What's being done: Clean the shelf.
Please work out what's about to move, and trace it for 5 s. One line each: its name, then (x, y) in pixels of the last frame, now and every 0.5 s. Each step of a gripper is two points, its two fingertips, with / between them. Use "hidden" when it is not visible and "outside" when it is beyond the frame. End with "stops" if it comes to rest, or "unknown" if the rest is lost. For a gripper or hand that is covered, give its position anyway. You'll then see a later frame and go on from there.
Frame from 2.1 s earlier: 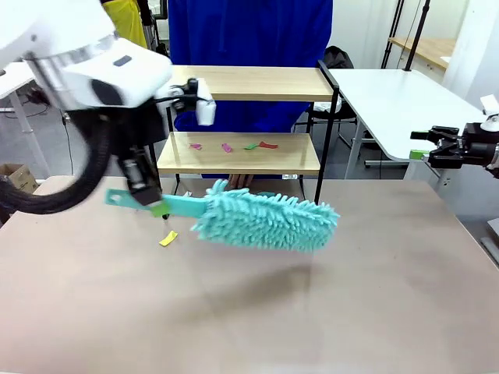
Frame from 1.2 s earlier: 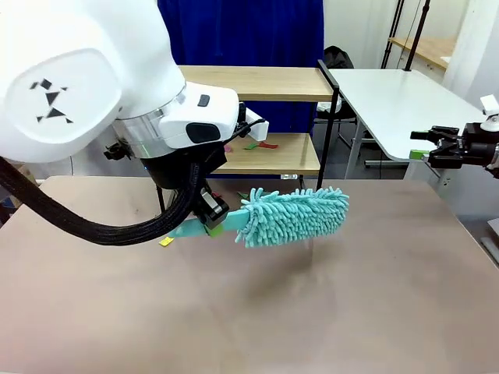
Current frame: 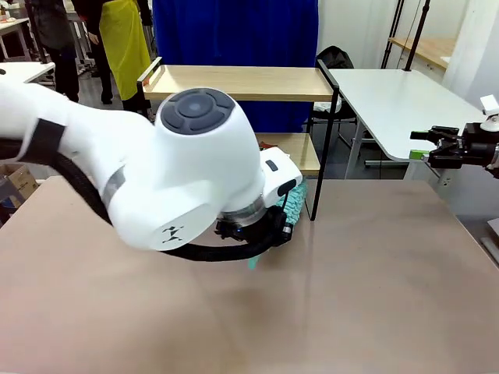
teal microfiber duster: (281, 213) (281, 205) (284, 204) (278, 206) (239, 207) (201, 204) (184, 201) (190, 200) (194, 203) (179, 207) (153, 210)
robot's left gripper: (268, 244)/(262, 243) (284, 233)/(279, 233) (292, 242)/(287, 243) (289, 245)/(284, 245) (244, 246)/(239, 246) (186, 242)/(180, 241) (171, 238)/(166, 237) (180, 236)/(174, 235) (185, 230)/(179, 229) (163, 230)/(157, 229) (100, 233)/(95, 231)

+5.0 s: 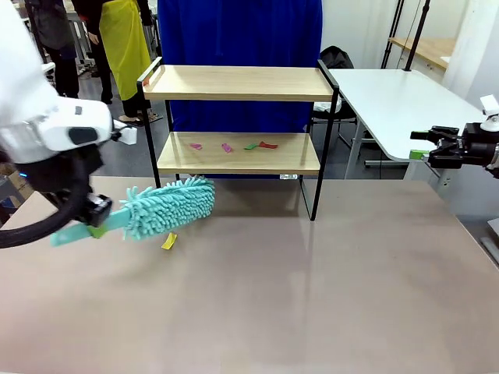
teal microfiber duster: (153, 210) (136, 210) (139, 217) (119, 209) (100, 202) (84, 196) (84, 196) (84, 196) (84, 196) (84, 196) (88, 194)
robot's left gripper: (100, 233)/(95, 231) (58, 225)/(55, 221) (56, 226)/(54, 222) outside outside stops

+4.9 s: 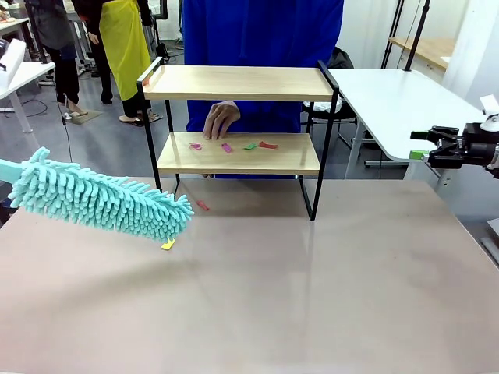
teal microfiber duster: (84, 196) (121, 181) (180, 167) (232, 163) (255, 162) (276, 159) (301, 153) (301, 148) (296, 149) (279, 151) (255, 150)
robot's left gripper: outside (4, 172)/(6, 167) (78, 185)/(76, 181) (176, 186)/(171, 183) (207, 189)/(201, 187) (238, 192)/(231, 191) (300, 188)/(293, 188) (303, 179)/(297, 179) (302, 190)/(296, 190) (299, 192)/(293, 192) (263, 189)/(257, 189)

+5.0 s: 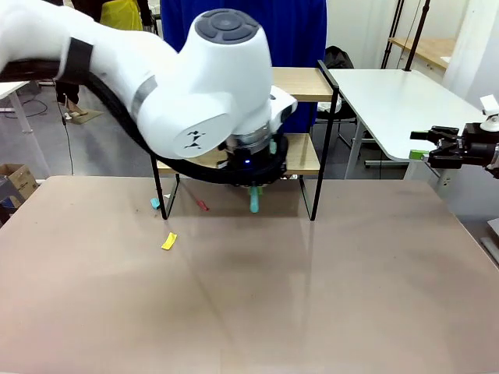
teal microfiber duster: (255, 150) (205, 147) (179, 142) (189, 140) (207, 144) (200, 164) (160, 191) (111, 216) (110, 215) (109, 215) (128, 210)
pink paper scrap: hidden hidden (181, 194) (188, 211) (188, 211) (188, 211) (188, 211) (188, 211) (188, 211) (188, 211) hidden
robot's left gripper: (263, 189)/(257, 189) (202, 187)/(196, 187) (162, 177)/(155, 176) (165, 178)/(159, 177) (190, 174)/(184, 173) (159, 191)/(155, 190) (75, 199)/(74, 196) (8, 185)/(10, 180) (4, 187)/(6, 182) (4, 188)/(6, 183) (14, 188)/(16, 183)
robot's right gripper: (412, 135)/(411, 152) (412, 135)/(411, 152) (412, 135)/(411, 152) (412, 135)/(411, 152) (412, 135)/(411, 152) (412, 135)/(411, 152) (412, 135)/(411, 152) (412, 135)/(411, 152) (412, 135)/(411, 152) (412, 135)/(411, 152) (412, 124)/(416, 141)

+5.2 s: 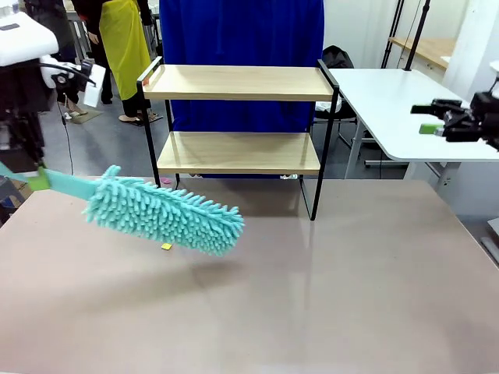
teal microfiber duster: (140, 207) (190, 198) (229, 190) (228, 192) (228, 192) (228, 192) (228, 192) (228, 193) stops
robot's left gripper: (48, 187)/(49, 182) (114, 194)/(115, 190) (139, 194)/(140, 189) (137, 195)/(138, 190) (137, 195)/(138, 191) (137, 195)/(138, 191) (137, 196)/(138, 191) (137, 195)/(138, 191) (136, 196)/(137, 192) (135, 199)/(137, 188) (129, 195)/(134, 169)
robot's right gripper: (412, 106)/(422, 122) (384, 101)/(398, 114) (362, 129)/(371, 145) (357, 140)/(368, 156) (333, 180)/(341, 197) (311, 184)/(319, 200) (288, 191)/(297, 209) (281, 193)/(286, 205) (280, 195)/(283, 202) stops

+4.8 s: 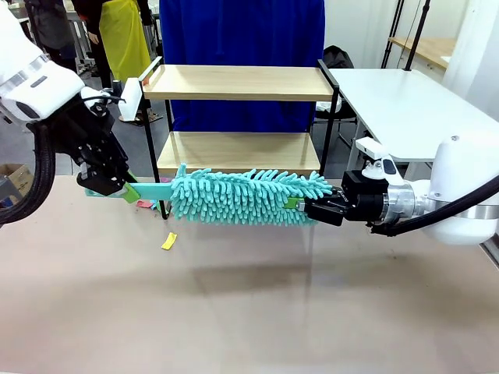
teal microfiber duster: (228, 196) (228, 197) (228, 194) (228, 190) (269, 78) (339, 14) (393, 14) (421, 47) (412, 129) (408, 132) (409, 132)
robot's left gripper: (129, 204)/(137, 175) (104, 169)/(110, 148) (30, 156)/(47, 132) stops
robot's right gripper: (282, 196)/(283, 200) (282, 197)/(283, 201) (282, 197)/(283, 201) (284, 188)/(286, 192) (329, 91)/(329, 95) (390, 26)/(388, 28) (478, 4)/(473, 4) (445, 94)/(440, 94) (438, 135)/(434, 135) (434, 136)/(430, 137) (435, 137)/(431, 138)

